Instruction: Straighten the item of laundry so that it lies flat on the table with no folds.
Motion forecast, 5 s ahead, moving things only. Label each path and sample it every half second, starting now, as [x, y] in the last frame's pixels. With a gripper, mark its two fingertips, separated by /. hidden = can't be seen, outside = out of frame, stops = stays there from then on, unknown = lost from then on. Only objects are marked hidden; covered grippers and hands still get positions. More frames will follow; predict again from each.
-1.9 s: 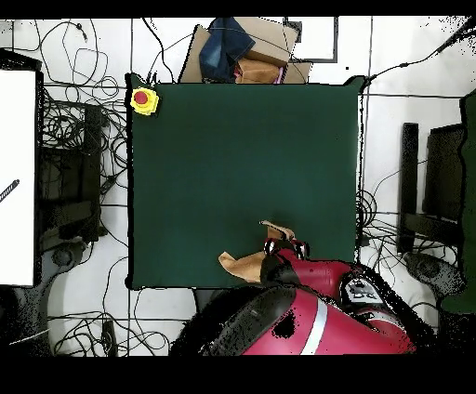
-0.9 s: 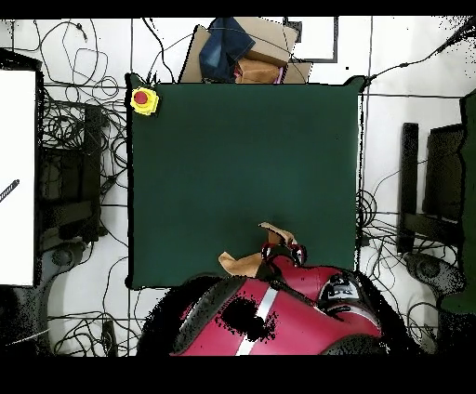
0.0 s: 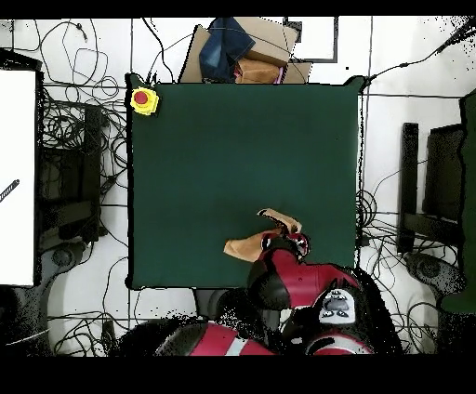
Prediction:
tan towel: [266, 238] [274, 230] [274, 230] [273, 230] [274, 227] [290, 218] [302, 222] [310, 243] [336, 268] [337, 274] [333, 266]
gripper: [291, 225]/[291, 225] [301, 227]/[301, 227] [301, 228]/[301, 228] [299, 227]/[299, 227] [298, 228]/[298, 228] [313, 227]/[313, 227] [327, 230]/[327, 230] [337, 264]/[337, 264] [377, 290]/[377, 290] [378, 291]/[378, 291] [350, 272]/[350, 272]

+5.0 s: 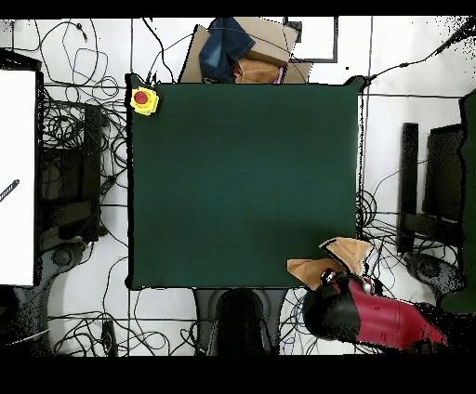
tan towel: [333, 266] [329, 274] [323, 239] [307, 214] [313, 215] [316, 220] [362, 270] [374, 270] [351, 246] [323, 221] [316, 223]
gripper: [351, 272]/[351, 272] [350, 294]/[350, 294] [327, 239]/[327, 239] [329, 224]/[329, 224] [333, 232]/[333, 232] [337, 237]/[337, 237] [395, 288]/[395, 288] [412, 289]/[412, 289] [371, 254]/[371, 254] [325, 230]/[325, 230] [316, 240]/[316, 240]

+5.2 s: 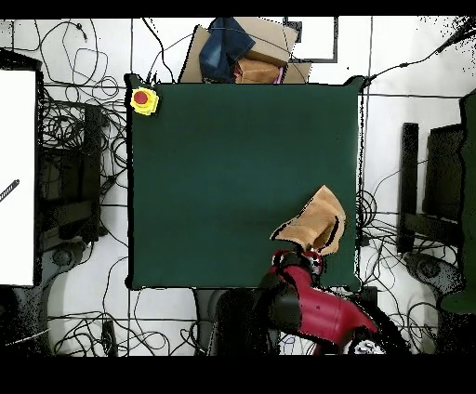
tan towel: [314, 224] [295, 234] [287, 244] [286, 248] [284, 251] [280, 254] [278, 255] [277, 258] stops
gripper: [304, 244]/[304, 244] [277, 257]/[277, 257] [269, 276]/[269, 276] [274, 283]/[274, 283] [263, 294]/[263, 294] [252, 294]/[252, 294] [248, 293]/[248, 293] [251, 302]/[251, 302] [260, 298]/[260, 298] stops

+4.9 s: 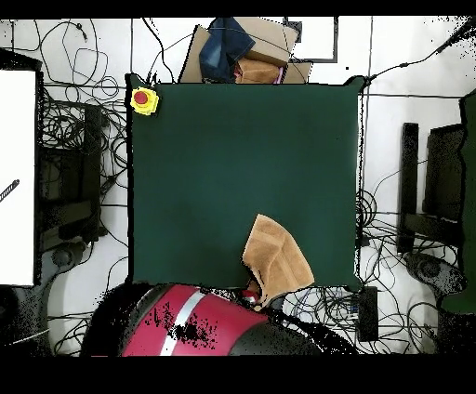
gripper: [259, 295]/[259, 295] [271, 301]/[271, 301] [282, 299]/[283, 307] [286, 295]/[290, 308] [283, 295]/[288, 309] [265, 335]/[266, 352] [266, 319]/[270, 336] [275, 282]/[283, 294] [283, 272]/[291, 285] [289, 271]/[297, 283] [280, 249]/[292, 257]

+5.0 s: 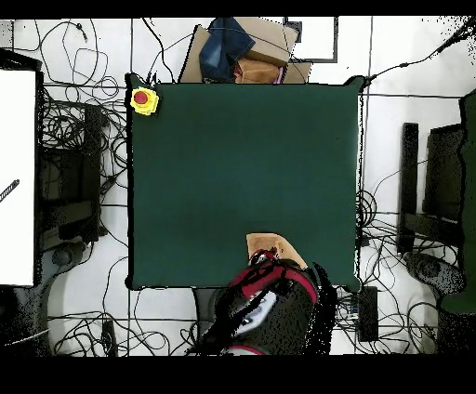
gripper: [280, 249]/[292, 258] [290, 231]/[303, 238] [292, 224]/[306, 230] [282, 221]/[296, 226] [274, 219]/[287, 225] [270, 224]/[283, 230] [263, 225]/[276, 230] [273, 231]/[285, 236] [286, 238]/[298, 243] [273, 232]/[286, 236] [266, 228]/[279, 231]

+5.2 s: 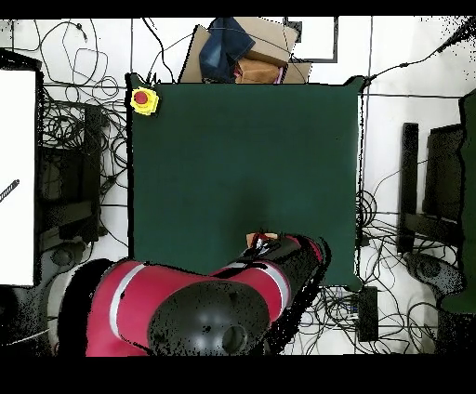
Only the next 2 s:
gripper: [266, 228]/[278, 230] [266, 229]/[278, 231] [265, 235]/[278, 236] [283, 242]/[295, 244] [286, 243]/[299, 246]

